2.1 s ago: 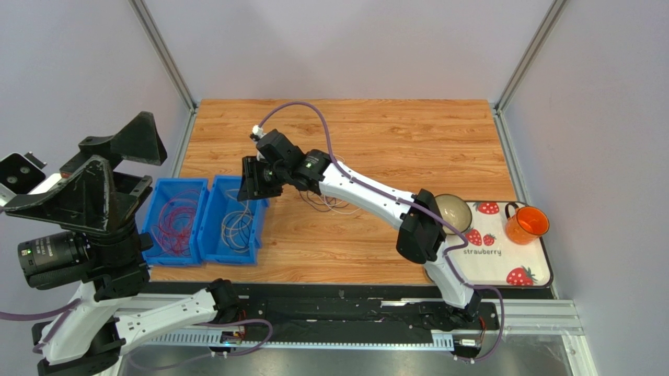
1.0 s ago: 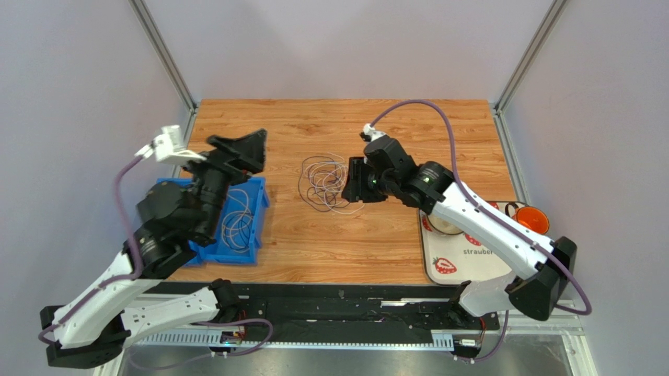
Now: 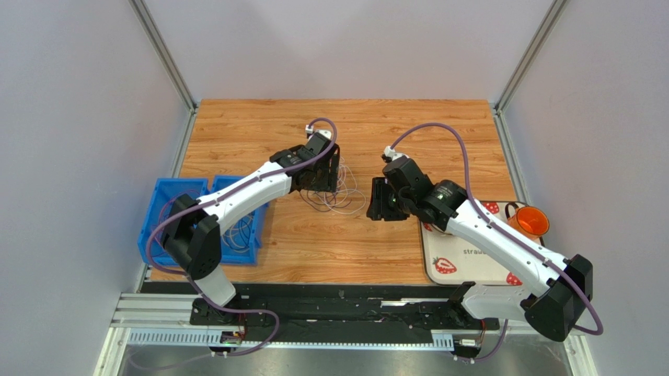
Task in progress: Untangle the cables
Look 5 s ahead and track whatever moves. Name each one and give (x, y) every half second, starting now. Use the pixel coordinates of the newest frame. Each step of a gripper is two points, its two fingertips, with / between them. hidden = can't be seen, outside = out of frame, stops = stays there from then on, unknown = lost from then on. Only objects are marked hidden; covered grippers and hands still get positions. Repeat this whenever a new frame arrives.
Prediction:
pinkish-white cable: (333, 190) (333, 190) (333, 190) (333, 188) (342, 162) (344, 150) (349, 157) (356, 188) (355, 194) stops
robot's left gripper: (310, 184)/(331, 186) (314, 184)/(333, 186) (323, 178)/(337, 179) (329, 180)/(329, 180) (347, 119)/(347, 119) (337, 98)/(337, 98) (341, 106)/(341, 106) (351, 189)/(351, 189) (357, 184)/(357, 184) (352, 185)/(358, 186) (352, 183)/(362, 184)
robot's right gripper: (369, 214)/(381, 213) (365, 218)/(377, 218) (363, 221)/(374, 221) (363, 221)/(374, 221) (366, 217)/(377, 217) (385, 213)/(396, 214) (394, 213)/(407, 214) (395, 218)/(407, 219) stops

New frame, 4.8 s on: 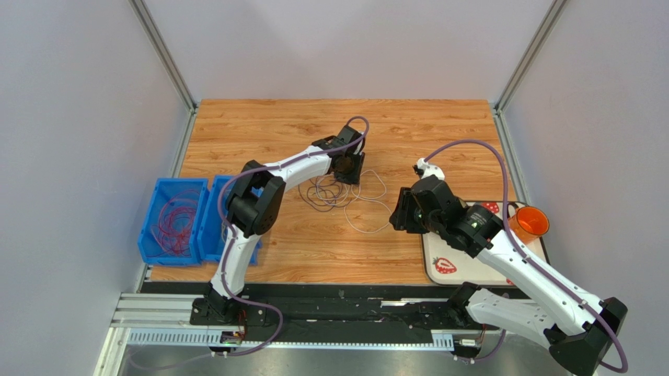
pinkish-white cable: (355, 196) (355, 196) (355, 196) (355, 196) (354, 193) (344, 162) (325, 134) (262, 154) (202, 187) (160, 208) (149, 217)
robot's left gripper: (353, 184)/(360, 185) (352, 182)/(364, 184) (353, 181)/(365, 183) (358, 184)/(360, 185) (362, 181)/(362, 181) (374, 99)/(374, 99) (335, 106)/(335, 106) (241, 125)/(241, 125) (176, 159)/(176, 159) (143, 184)/(143, 184) (127, 197)/(127, 197)
robot's right gripper: (392, 219)/(404, 219) (392, 220)/(404, 221) (392, 220)/(404, 221) (392, 222)/(404, 222) (392, 222)/(404, 223) (393, 223)/(404, 224) (394, 224)/(405, 225) (391, 227)/(402, 228) (386, 230)/(396, 232) (379, 237)/(388, 238) (369, 240)/(378, 241)

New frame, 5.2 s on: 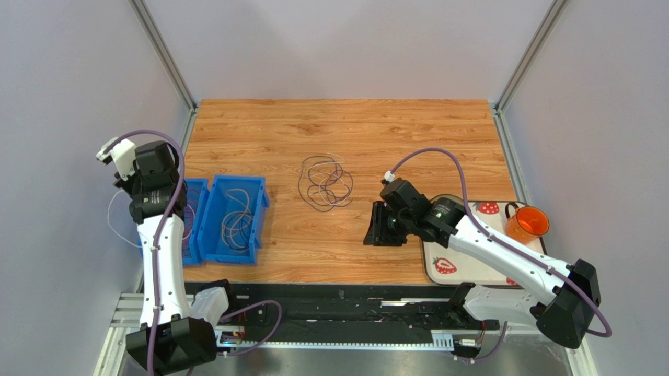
pinkish-white cable: (149, 220) (155, 222) (167, 225) (167, 225) hidden (167, 225) stops
robot's left gripper: (134, 194)/(134, 194) (159, 195)/(159, 195) (190, 207)/(190, 207) (180, 218)/(191, 201) (196, 193)/(213, 179) (253, 178)/(269, 173) (281, 159)/(295, 157) (295, 159)/(307, 159) (309, 162)/(321, 164) (307, 166)/(319, 170) (316, 165)/(316, 165)

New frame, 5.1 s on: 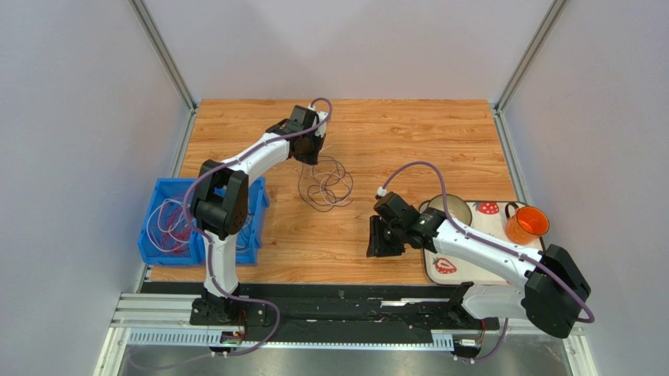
thin white cable: (325, 178) (320, 118) (332, 134) (312, 189) (278, 188) (229, 179) (202, 190) (186, 211) (184, 217) stops
robot's left gripper: (317, 162)/(317, 162) (306, 70)/(306, 70) (304, 140)/(304, 140) (300, 178)/(300, 178) (269, 178)/(269, 178) (211, 163)/(211, 163) (170, 161)/(170, 161) (137, 162)/(137, 162) (141, 174)/(141, 174) (146, 186)/(146, 186) (176, 204)/(176, 204)
robot's right gripper: (368, 254)/(377, 254) (368, 250)/(377, 250) (374, 254)/(383, 255) (375, 255)/(384, 256) (376, 255)/(384, 255) (375, 257)/(383, 258) (370, 258)/(378, 259) (366, 259)/(374, 259) (363, 260)/(371, 261) (357, 249)/(365, 250) (356, 248)/(364, 249)

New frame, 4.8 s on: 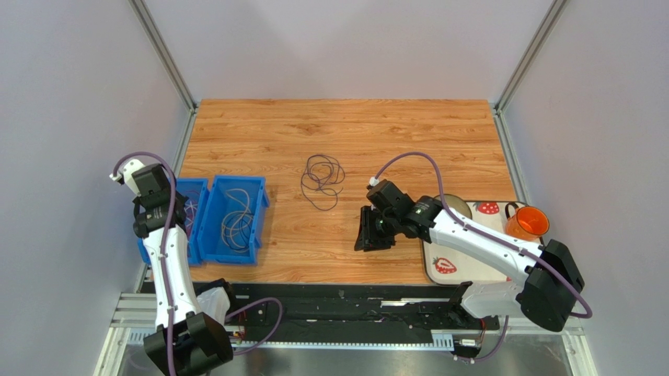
robot's left gripper: (170, 203)/(170, 203) (176, 210)/(177, 209) (160, 214)/(179, 190) (182, 193)/(205, 176) (237, 184)/(259, 178) (258, 189)/(280, 188) (251, 202)/(274, 204) (254, 205)/(275, 207) stops
robot's right gripper: (356, 248)/(364, 248) (359, 249)/(367, 250) (360, 250)/(368, 250) (361, 249)/(369, 250) (359, 244)/(367, 244) (334, 212)/(343, 211) (323, 184)/(331, 184) (329, 171)/(336, 172) stops

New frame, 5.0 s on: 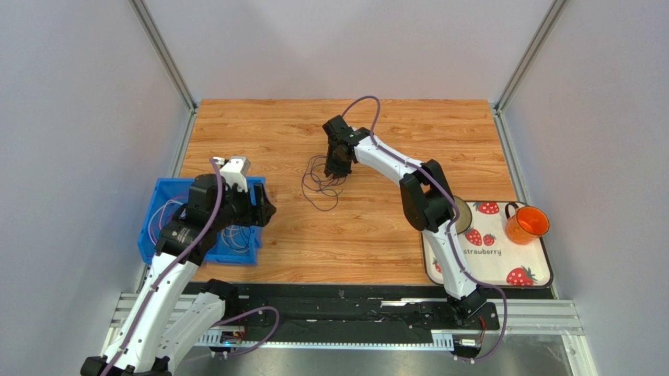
robot's left gripper: (254, 207)/(276, 209) (255, 207)/(276, 209) (255, 207)/(276, 209) (255, 207)/(277, 209) (256, 207)/(277, 209) (256, 207)/(277, 209) (256, 206)/(277, 209) (268, 201)/(287, 207) (274, 159)/(291, 171) (298, 165)/(306, 177) (306, 175)/(307, 177)
robot's right gripper: (330, 174)/(336, 175) (332, 174)/(338, 176) (332, 178)/(338, 180) (332, 178)/(337, 179) (333, 177)/(333, 177) (334, 133)/(334, 133) (338, 131)/(338, 131) (339, 158)/(340, 158) (341, 174)/(341, 174) (339, 180)/(339, 180) (337, 183)/(337, 183)

